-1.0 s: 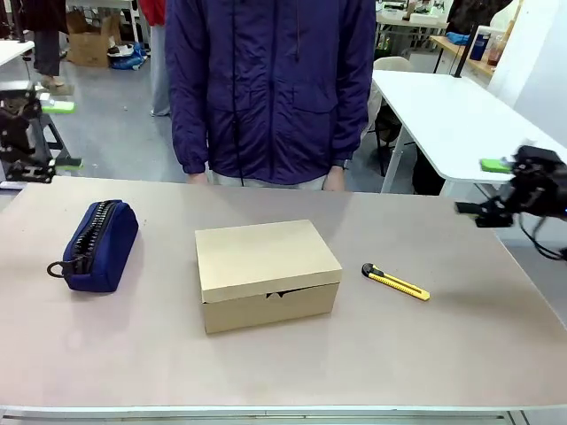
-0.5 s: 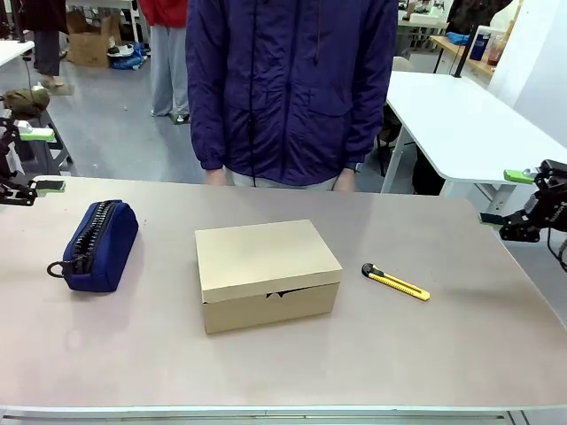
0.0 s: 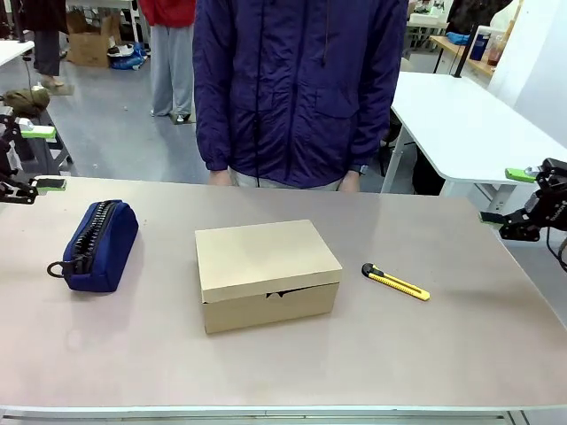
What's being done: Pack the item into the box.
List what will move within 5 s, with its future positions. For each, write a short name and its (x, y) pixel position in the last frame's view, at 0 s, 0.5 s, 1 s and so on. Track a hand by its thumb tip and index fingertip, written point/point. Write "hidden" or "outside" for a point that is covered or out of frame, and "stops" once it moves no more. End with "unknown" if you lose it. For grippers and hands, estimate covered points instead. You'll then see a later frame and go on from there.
cardboard box: (266, 275) (266, 275) (266, 275) (264, 262) (270, 251) (269, 248) (273, 248) stops
hand on the left: (231, 196)/(225, 207) (236, 176)/(228, 182) (191, 203)/(181, 241) (237, 200)/(229, 215) (225, 186)/(213, 205) (215, 250)/(227, 281) (227, 219)/(229, 241) (238, 194)/(232, 209) (241, 199)/(235, 211) (236, 183)/(232, 193) (226, 163)/(220, 172)
hand on the right: (339, 200)/(345, 212) (332, 180)/(338, 185) (346, 213)/(347, 243) (346, 243)/(323, 274) (288, 173)/(299, 189) (283, 191)/(288, 205) (304, 196)/(303, 213) (318, 202)/(315, 221) (311, 206)/(315, 222) (311, 188)/(316, 202) (314, 166)/(319, 179)

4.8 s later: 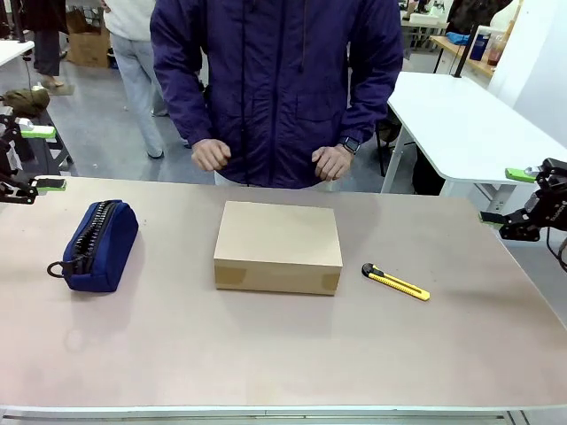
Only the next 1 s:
hand on the left: (229, 156)/(224, 165) (220, 174)/(215, 183) (211, 191)/(206, 202)
hand on the right: (313, 159)/(318, 173) (316, 176)/(321, 188) (319, 192)/(324, 204)

